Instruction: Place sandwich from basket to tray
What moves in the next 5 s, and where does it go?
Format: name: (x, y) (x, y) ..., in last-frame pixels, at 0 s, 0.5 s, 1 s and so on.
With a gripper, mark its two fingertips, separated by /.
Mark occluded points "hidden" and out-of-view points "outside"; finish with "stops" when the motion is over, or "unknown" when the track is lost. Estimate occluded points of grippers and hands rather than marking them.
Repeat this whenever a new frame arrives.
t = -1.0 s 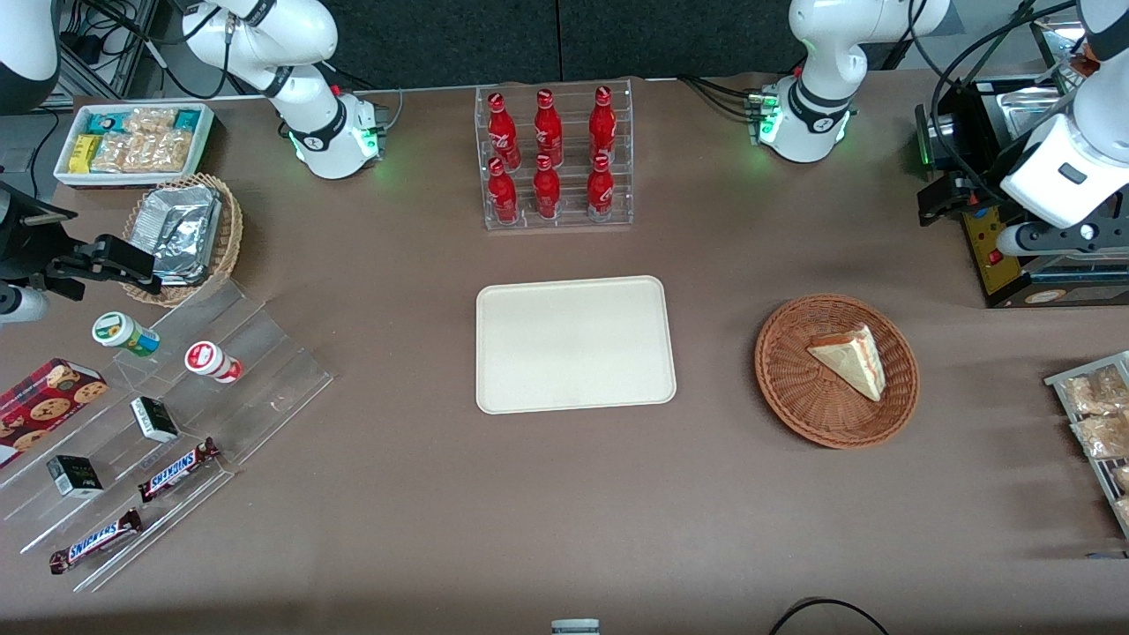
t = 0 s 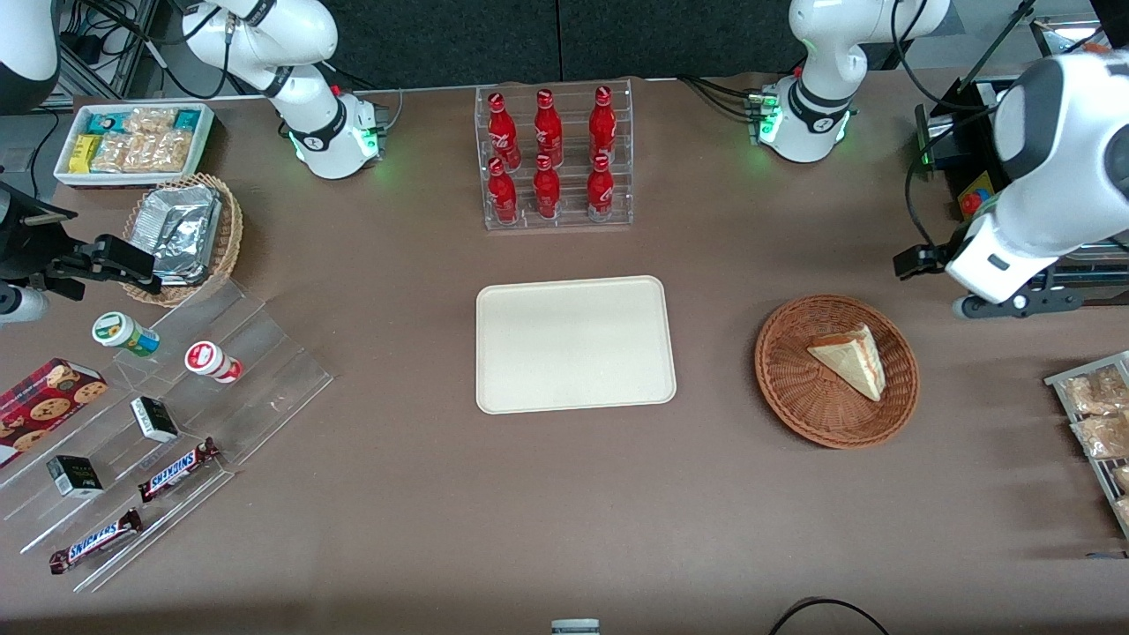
triangular sandwich: (852, 360) (852, 360) (852, 360) (852, 360) (852, 360) (854, 360) (850, 360) (826, 360) (724, 355) (631, 355) (606, 352)
gripper: (904, 275)/(967, 269) (881, 313)/(935, 297) (864, 352)/(905, 323) (854, 355)/(890, 324) (844, 359)/(879, 329) (834, 354)/(866, 326) (847, 339)/(860, 328) (822, 335)/(830, 329) (704, 317)/(713, 313) (619, 320)/(628, 318) (577, 312)/(587, 311)

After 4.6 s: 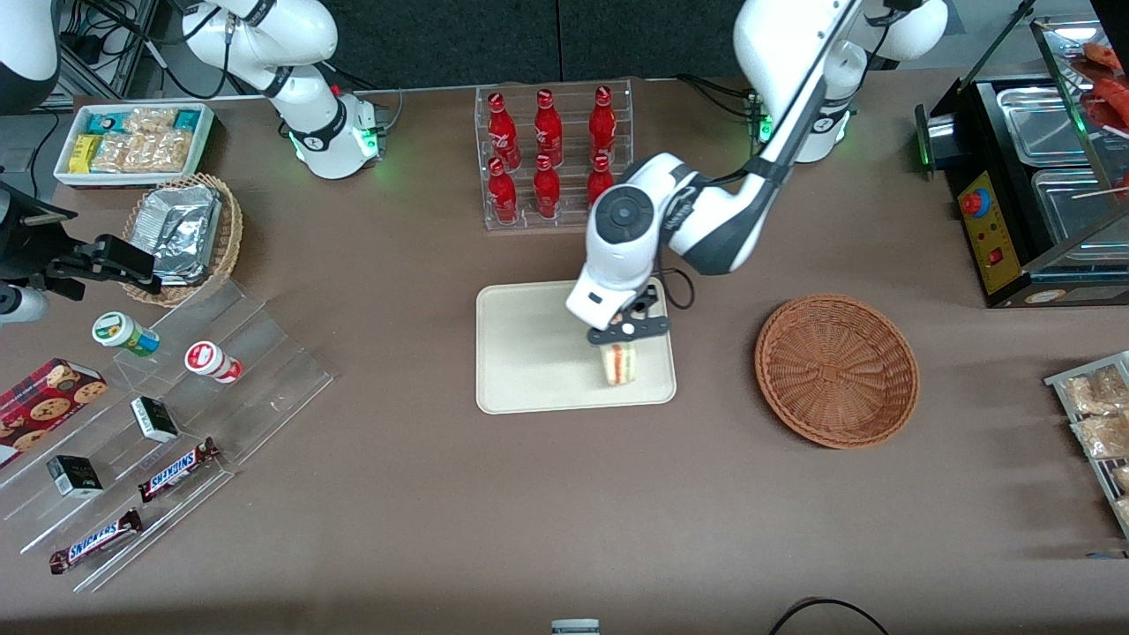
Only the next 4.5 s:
triangular sandwich: (617, 355) (604, 352) (590, 349) (582, 347) stops
gripper: (611, 320)/(620, 318) (577, 313)/(586, 312) (580, 318)/(589, 317) (580, 321)/(589, 320) (568, 322)/(599, 321) (560, 320)/(606, 317) (566, 318)/(615, 312) (653, 346)/(707, 325) (777, 341)/(837, 323) (896, 245)/(963, 241)

